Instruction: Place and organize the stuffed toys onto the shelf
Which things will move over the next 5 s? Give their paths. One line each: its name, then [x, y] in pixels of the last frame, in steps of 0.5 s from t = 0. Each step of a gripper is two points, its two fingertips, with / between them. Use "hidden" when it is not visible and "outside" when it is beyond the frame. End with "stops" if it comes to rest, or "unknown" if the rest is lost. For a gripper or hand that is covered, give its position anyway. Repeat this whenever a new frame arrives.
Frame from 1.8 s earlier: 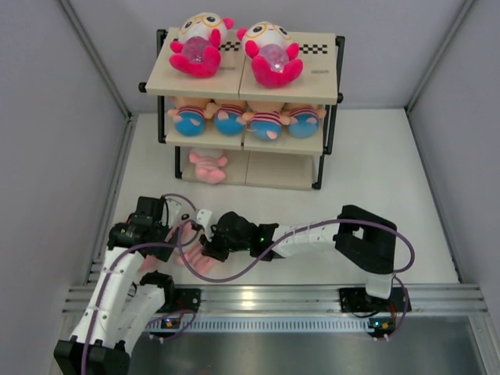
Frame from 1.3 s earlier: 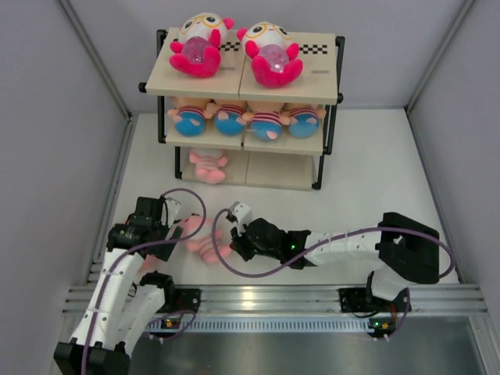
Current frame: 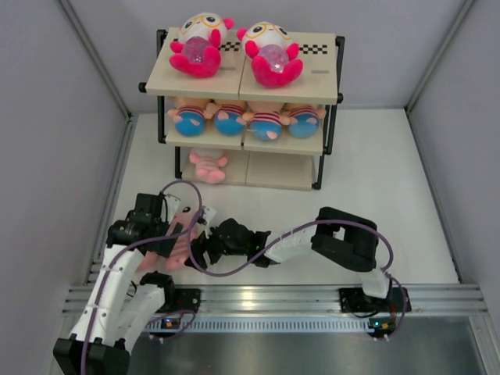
pink striped plush toy: [180, 239] [180, 238] [181, 240] [198, 237] [244, 205] [249, 170] [249, 162] [256, 161] [260, 161] stops
robot's left gripper: [137, 236]/[164, 248] [138, 235]/[165, 248] [139, 229]/[165, 241] [138, 227]/[165, 239] [138, 222]/[165, 235] [139, 223]/[166, 235] [139, 223]/[166, 236] [141, 224]/[167, 237] [136, 230]/[161, 245] [126, 244]/[152, 256] [122, 228]/[149, 237]
robot's right gripper: [185, 263]/[198, 247] [180, 263]/[195, 248] [180, 254]/[189, 248] [207, 254]/[208, 253] [257, 212]/[258, 211] [257, 175]/[257, 174] [248, 173]/[264, 168] [246, 182]/[264, 173] [250, 189]/[253, 187] [255, 184]/[257, 183] [257, 182]/[259, 181]

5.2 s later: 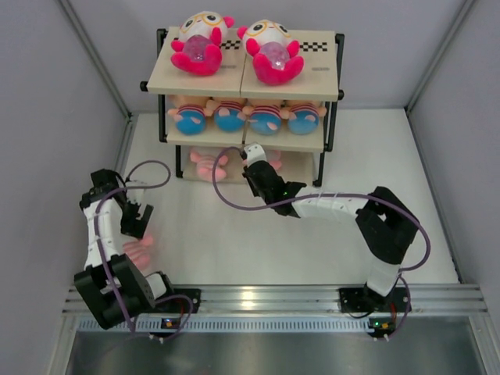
pink striped plush toy: [130, 252] [133, 242] [149, 233] [169, 221] [186, 220] [220, 229] [282, 198] [307, 177] [293, 168] [292, 163] [295, 161]
robot's left gripper: [112, 231]/[140, 238] [125, 241]/[127, 242] [139, 225]/[140, 225] [169, 218]/[170, 218] [170, 216]/[170, 216] [153, 210]/[176, 221] stops
robot's right gripper: [254, 179]/[257, 178] [238, 188]/[244, 184] [188, 234]/[198, 210] [173, 245]/[179, 220] [175, 235]/[175, 232] [218, 235]/[218, 234] [287, 200]/[288, 199] [294, 182]/[295, 181] [283, 176]/[283, 175] [285, 168]/[285, 167] [289, 169]/[290, 165]

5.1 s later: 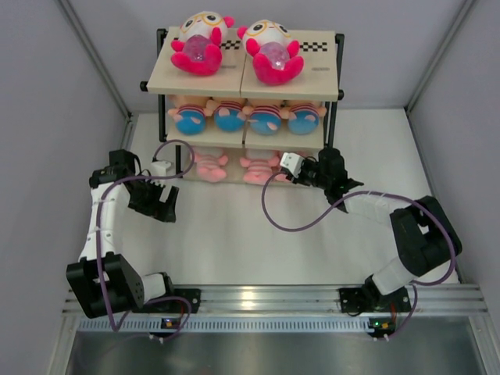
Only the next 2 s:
robot's left gripper: [153, 211]/[175, 220] [151, 214]/[174, 222] [142, 231]/[166, 240] [133, 238]/[161, 247] [131, 237]/[159, 245]
robot's right gripper: [289, 170]/[292, 162] [290, 176]/[299, 156] [289, 198]/[311, 177] [342, 209]/[370, 216] [348, 207]/[374, 218]

